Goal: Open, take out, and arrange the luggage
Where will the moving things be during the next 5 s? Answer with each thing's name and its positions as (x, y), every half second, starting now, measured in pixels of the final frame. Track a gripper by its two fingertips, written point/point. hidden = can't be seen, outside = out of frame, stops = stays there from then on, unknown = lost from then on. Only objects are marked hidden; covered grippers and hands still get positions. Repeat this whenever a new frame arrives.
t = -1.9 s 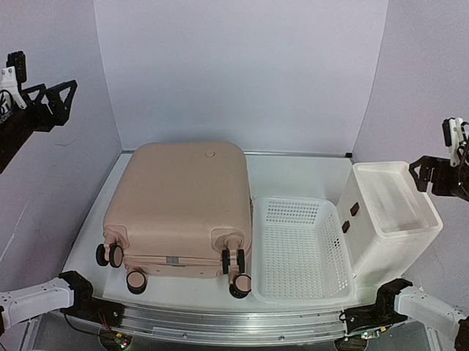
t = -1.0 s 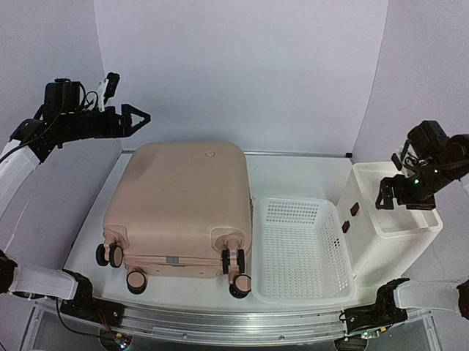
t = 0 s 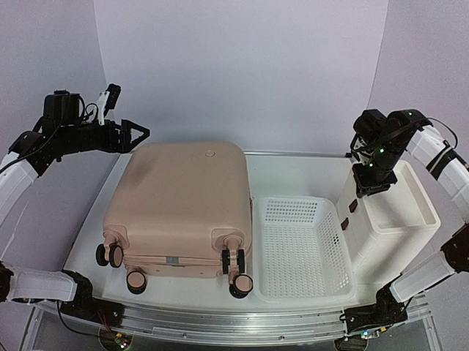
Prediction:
pink suitcase: (180, 210) (180, 210) (180, 210) (180, 210) (180, 210) (180, 210) (180, 210) (180, 210) (172, 208) (161, 203) (166, 204)
white perforated basket: (301, 249) (301, 236) (302, 225) (302, 214) (303, 212) (326, 225) (335, 230) stops
white drawer unit: (383, 221) (375, 201) (356, 176) (338, 152) (334, 146) stops
robot's left gripper: (127, 131)/(148, 133) (128, 132)/(149, 134) (130, 134)/(151, 136) (133, 137)/(153, 138) (136, 140)/(157, 142) (137, 141)/(158, 142) (138, 144)/(160, 145) (106, 166)/(131, 156) (129, 162)/(149, 151) (149, 141)/(168, 133) (106, 139)/(131, 133)
robot's right gripper: (358, 195)/(367, 193) (347, 175)/(352, 174) (318, 131)/(322, 130) (305, 139)/(330, 129) (319, 226)/(341, 217) (365, 240)/(387, 235) (321, 218)/(348, 211) (265, 230)/(290, 221) (233, 236)/(260, 225) (192, 235)/(219, 224) (219, 228)/(243, 217)

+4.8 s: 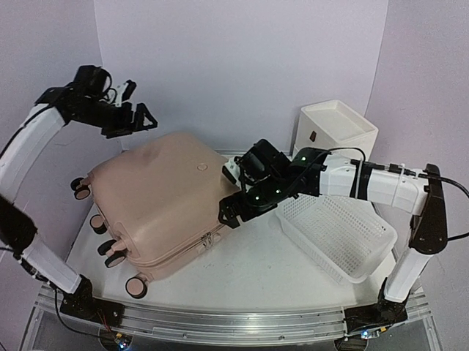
pink suitcase: (166, 204) (166, 204) (166, 204) (176, 199) (187, 193) stops
robot's left gripper: (132, 131)/(156, 125) (93, 191)/(118, 179) (92, 213)/(114, 194) (106, 198)/(130, 182) (122, 175)/(146, 164) (122, 167)/(144, 161) (114, 183)/(136, 181) (110, 182)/(134, 185) (107, 183)/(132, 185) (104, 186)/(129, 185) (89, 194)/(111, 180)
robot's right gripper: (220, 221)/(246, 209) (220, 231)/(245, 221) (233, 150)/(256, 159) (226, 164)/(246, 176) (256, 178)/(285, 177) (219, 245)/(240, 234) (204, 239)/(217, 234) (200, 240)/(209, 237) (207, 239)/(209, 238) (209, 239)/(210, 239) (213, 236)/(216, 234)

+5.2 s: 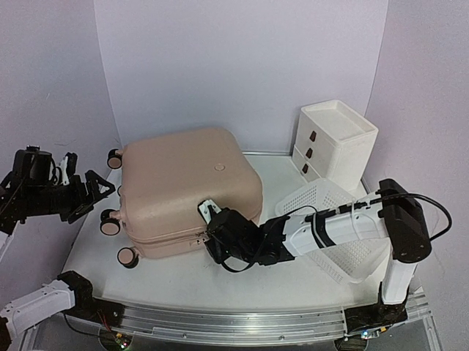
pink suitcase: (187, 193) (187, 193) (187, 193) (187, 193) (187, 193) (186, 191) (185, 189) (184, 185) (183, 179) (181, 179) (173, 192)
robot's left gripper: (93, 205)/(114, 188) (91, 220)/(109, 197) (93, 235)/(108, 206) (104, 240)/(111, 205) (114, 231)/(117, 208) (116, 229)/(119, 211) (112, 222)/(116, 204) (110, 209)/(116, 193) (108, 201)/(115, 185) (90, 184)/(115, 172) (117, 161)/(144, 157)
robot's right gripper: (211, 237)/(214, 235) (210, 236)/(213, 234) (210, 237)/(211, 237) (214, 235)/(214, 235) (216, 234)/(217, 234) (236, 230)/(236, 230) (258, 220)/(258, 220) (261, 210)/(261, 209) (254, 202)/(254, 201) (247, 210)/(247, 209) (225, 237)/(225, 237)

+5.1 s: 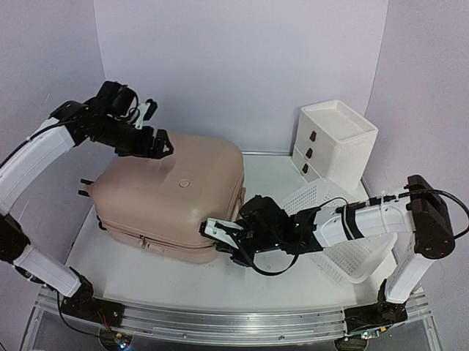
pink suitcase: (171, 196) (171, 196) (171, 197) (172, 198) (174, 197) (171, 199) (155, 210) (152, 215) stops
robot's left gripper: (144, 150)/(171, 152) (215, 128)/(240, 139) (220, 140)/(242, 155) (221, 142)/(241, 156) (220, 142)/(239, 156) (210, 142)/(232, 157) (215, 146)/(237, 160) (217, 163)/(231, 172) (214, 163)/(227, 170) (216, 164)/(228, 171) (203, 156)/(218, 161)
robot's right gripper: (218, 248)/(218, 247) (217, 252)/(217, 251) (219, 251)/(220, 251) (236, 236)/(236, 236) (245, 204)/(246, 204) (240, 197)/(240, 197) (210, 235)/(210, 234) (227, 235)/(227, 234) (245, 215)/(245, 215) (236, 195)/(236, 195) (225, 186)/(226, 183)

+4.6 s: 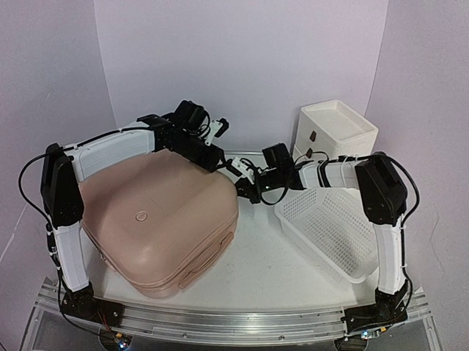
pink suitcase: (155, 215) (154, 213) (154, 213) (154, 213) (155, 212) (156, 211) (160, 204) (167, 200) (177, 196) (187, 192) (193, 185)
robot's left gripper: (213, 162)/(225, 168) (191, 152)/(209, 156) (122, 146)/(148, 146) (106, 162)/(131, 159) (101, 174)/(123, 174) (98, 185)/(120, 187) (107, 196)/(130, 192) (140, 166)/(163, 160) (135, 169)/(158, 164) (126, 218)/(146, 211) (151, 204)/(170, 195)
robot's right gripper: (231, 192)/(231, 191) (234, 191)/(240, 183) (264, 170)/(291, 164) (233, 238)/(259, 245) (213, 247)/(232, 254) (227, 235)/(230, 236) (235, 215)/(237, 216) (241, 213)/(244, 214) (253, 209)/(256, 210) (257, 204)/(269, 209) (259, 184)/(283, 190)

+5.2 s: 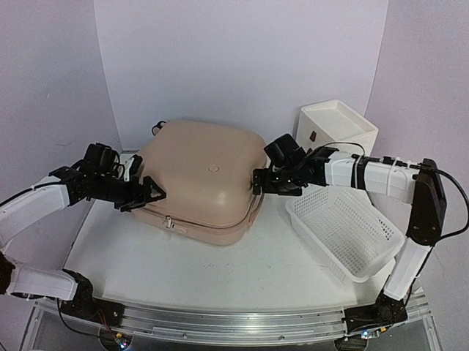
robot's left gripper: (145, 202)/(164, 195) (151, 220)/(166, 222) (157, 224)/(173, 229) (166, 218)/(177, 222) (156, 224)/(173, 230) (159, 228)/(170, 232) (164, 218)/(173, 222) (161, 221)/(168, 223) (151, 222)/(163, 226) (158, 226)/(170, 232) (163, 223)/(169, 227)

